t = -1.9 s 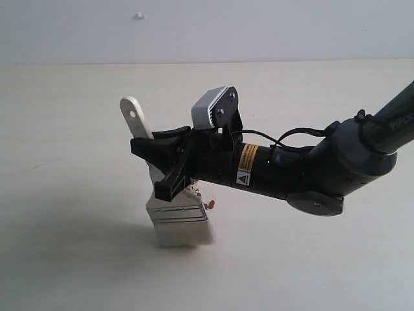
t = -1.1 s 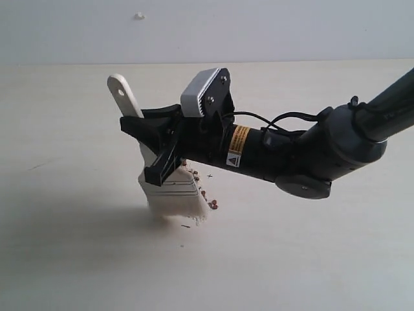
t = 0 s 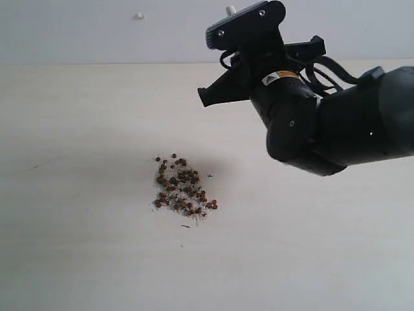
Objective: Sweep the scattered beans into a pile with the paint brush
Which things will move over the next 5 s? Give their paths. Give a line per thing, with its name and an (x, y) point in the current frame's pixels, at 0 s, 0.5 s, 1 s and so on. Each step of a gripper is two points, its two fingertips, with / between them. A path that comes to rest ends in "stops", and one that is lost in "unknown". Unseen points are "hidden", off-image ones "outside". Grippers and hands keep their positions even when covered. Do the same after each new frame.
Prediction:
wide paint brush with pale wooden handle: (252, 91) (233, 152) (216, 152) (208, 133) (207, 127) (191, 161) (179, 191) (171, 211) (158, 198) (164, 173) (160, 161)
robot's right gripper: (238, 52)/(245, 48) (223, 114)/(231, 111) (199, 117)/(207, 116) (198, 85)/(206, 84) (174, 92)/(182, 89) (103, 93)/(109, 86) (135, 172)/(138, 166) (119, 186)/(122, 179) (110, 175)/(113, 169) (118, 148)/(121, 142) (115, 131)/(118, 127)

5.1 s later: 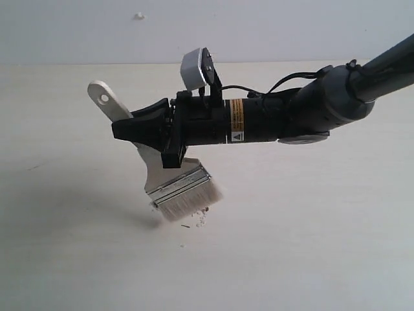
wide paint brush with pale wooden handle: (158, 159) (175, 196) (173, 177) (166, 149) (192, 111) (207, 90) (184, 88) (160, 86) (153, 88) (143, 94) (139, 103)
robot's right gripper: (112, 129)/(115, 124) (119, 177)/(120, 171) (123, 160)/(124, 154) (112, 132)/(113, 125) (135, 77)/(140, 72) (153, 57)/(157, 51) (111, 58)/(114, 49) (113, 58)/(115, 51) (113, 71)/(115, 64) (105, 78)/(106, 71) (102, 94)/(104, 87)

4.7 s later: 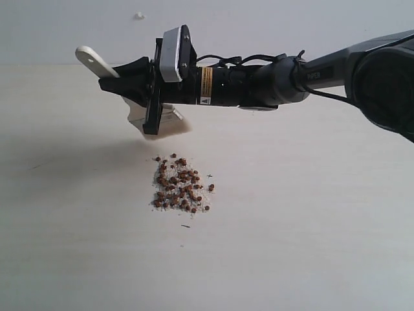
wide paint brush with pale wooden handle: (138, 97) (139, 106) (139, 115) (141, 115) (146, 113) (147, 120) (158, 114) (166, 116) (191, 117) (233, 109) (262, 109)
robot's right gripper: (100, 82)/(102, 76) (103, 106)/(104, 100) (104, 112)/(105, 107) (95, 88)/(96, 82) (108, 101)/(109, 95) (107, 113)/(108, 108) (110, 93)/(112, 87) (124, 105)/(126, 100) (125, 84)/(128, 79) (181, 76)/(186, 71) (221, 62)/(228, 60)

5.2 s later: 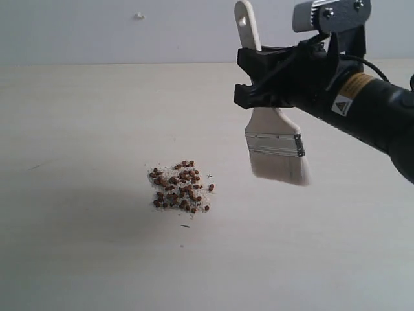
wide paint brush with pale wooden handle: (270, 110) (278, 107) (241, 130) (226, 131) (222, 141) (208, 133) (241, 115) (316, 149) (296, 186) (277, 192) (265, 201)
robot's right gripper: (238, 55)/(246, 53) (247, 56)/(256, 51) (214, 91)/(222, 87) (199, 93)/(205, 88) (197, 103)/(204, 100) (182, 96)/(189, 94) (205, 53)/(213, 50) (280, 95)/(287, 95) (251, 144)/(257, 146) (239, 150)/(244, 153) (244, 159)/(250, 162)

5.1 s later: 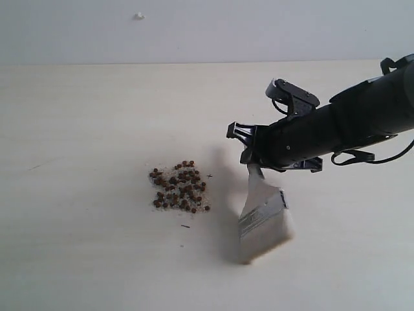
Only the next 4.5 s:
wide paint brush with pale wooden handle: (263, 203) (260, 211) stops
robot's right gripper: (241, 159)/(250, 162) (266, 128)/(294, 134) (374, 86)/(374, 86) outside outside outside outside outside stops

